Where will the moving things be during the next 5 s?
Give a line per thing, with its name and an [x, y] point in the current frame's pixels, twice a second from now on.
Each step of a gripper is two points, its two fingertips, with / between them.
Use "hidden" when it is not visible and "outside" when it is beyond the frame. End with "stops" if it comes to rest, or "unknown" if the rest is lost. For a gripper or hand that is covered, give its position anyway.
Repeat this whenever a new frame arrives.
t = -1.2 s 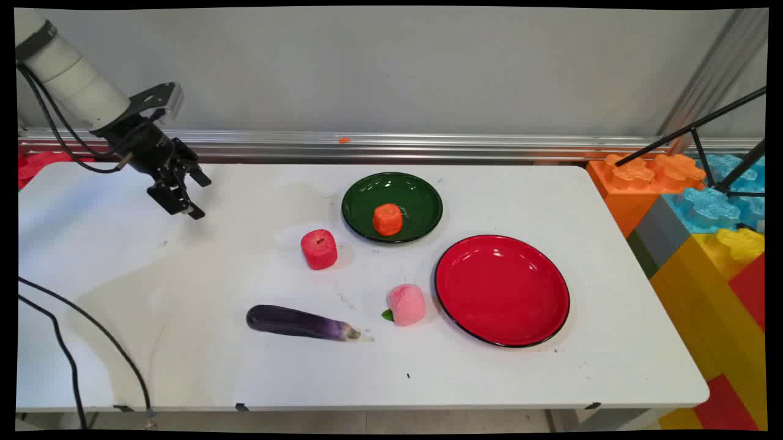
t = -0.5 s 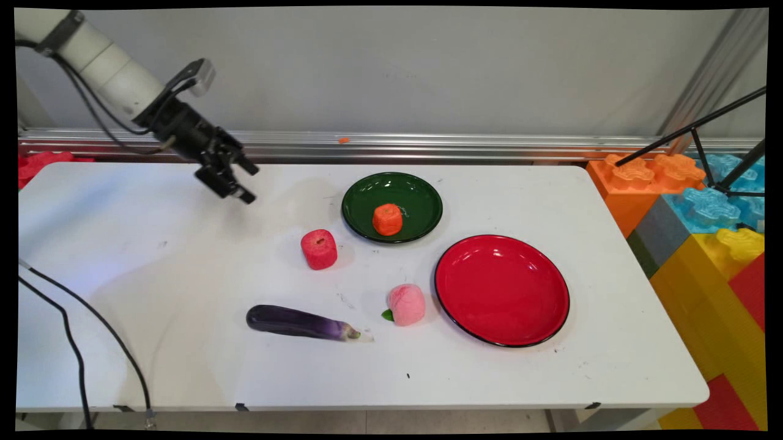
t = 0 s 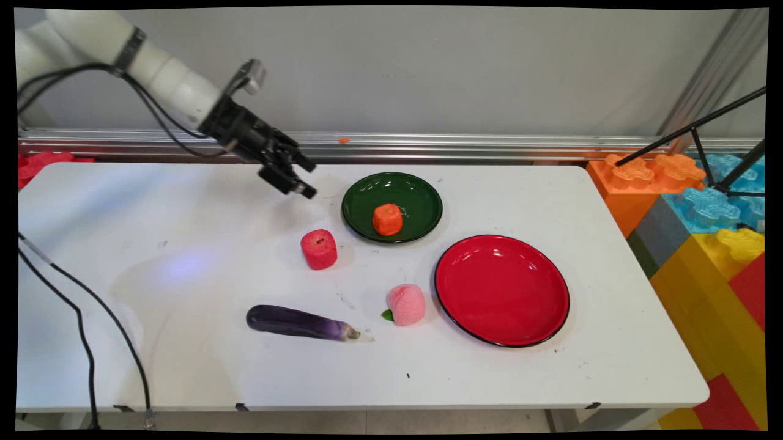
orange cylindrical toy: [388, 220] [388, 220] [388, 220] [388, 220] [389, 220] [390, 213] [387, 208] [371, 219] [346, 238] [342, 256] [340, 268]
robot gripper: [312, 194]/[313, 167] [344, 208]/[341, 182] [371, 220]/[366, 197] [384, 228]/[379, 207] [391, 229]/[386, 211] [393, 221]/[388, 206] [388, 218]/[386, 199] [367, 229]/[371, 209] [339, 249]/[350, 227] [334, 267]/[346, 245] [332, 279]/[345, 256]

